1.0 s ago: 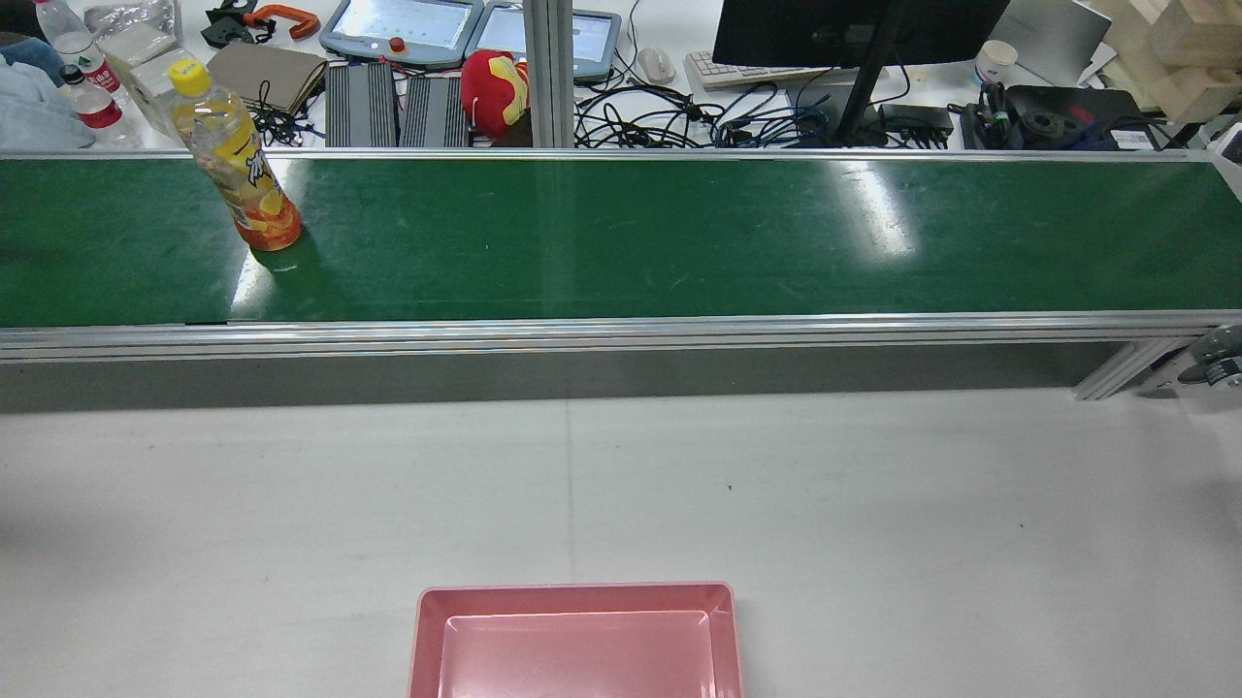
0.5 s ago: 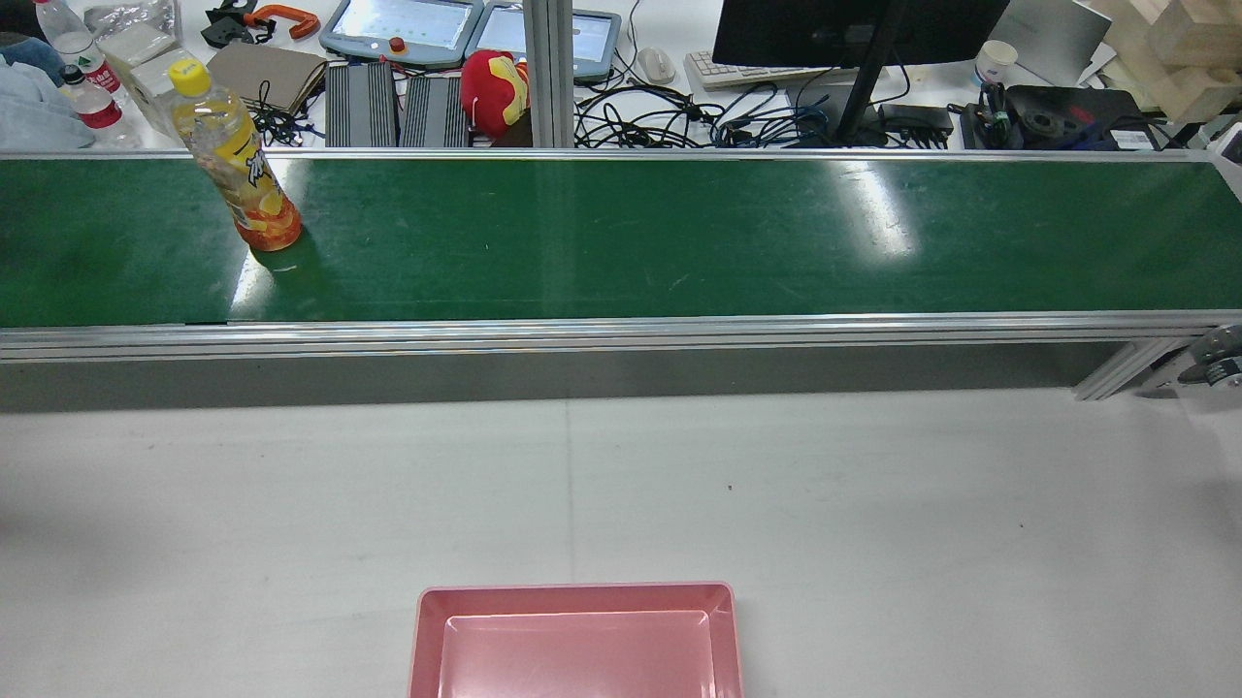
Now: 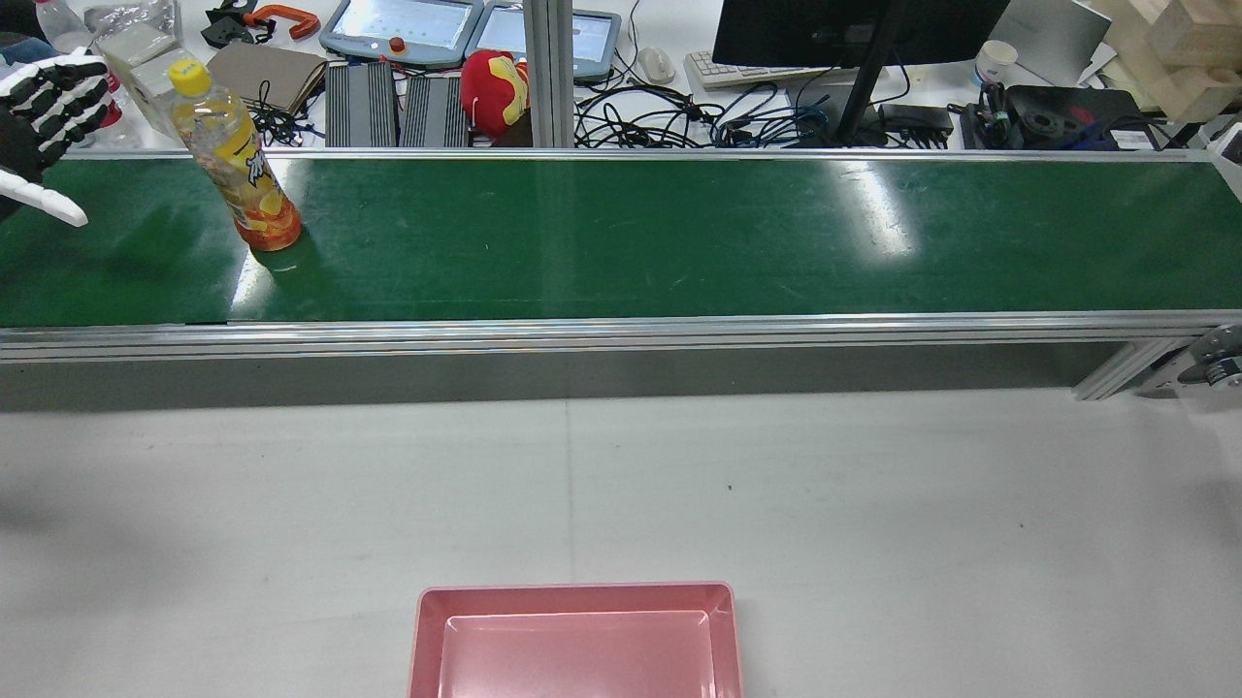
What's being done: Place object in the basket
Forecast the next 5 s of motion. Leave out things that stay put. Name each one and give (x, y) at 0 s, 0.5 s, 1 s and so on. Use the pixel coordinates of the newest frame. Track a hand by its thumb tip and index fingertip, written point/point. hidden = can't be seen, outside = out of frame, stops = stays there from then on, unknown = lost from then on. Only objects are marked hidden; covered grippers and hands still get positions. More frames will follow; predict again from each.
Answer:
drink bottle with yellow cap: (239, 163) (239, 163) (237, 163) (242, 165) (229, 173) (298, 217) (420, 384) (505, 583) (536, 667) stops
five-fingered robot hand: (83, 219)/(105, 68) (164, 236)/(181, 75) (213, 215)/(231, 69) (255, 181)/(269, 84) (247, 185)/(270, 146) (304, 246)/(342, 210) (416, 435)/(467, 393) (467, 628)/(556, 587) (481, 696)/(621, 601) (479, 696)/(644, 575) (475, 696)/(644, 565)

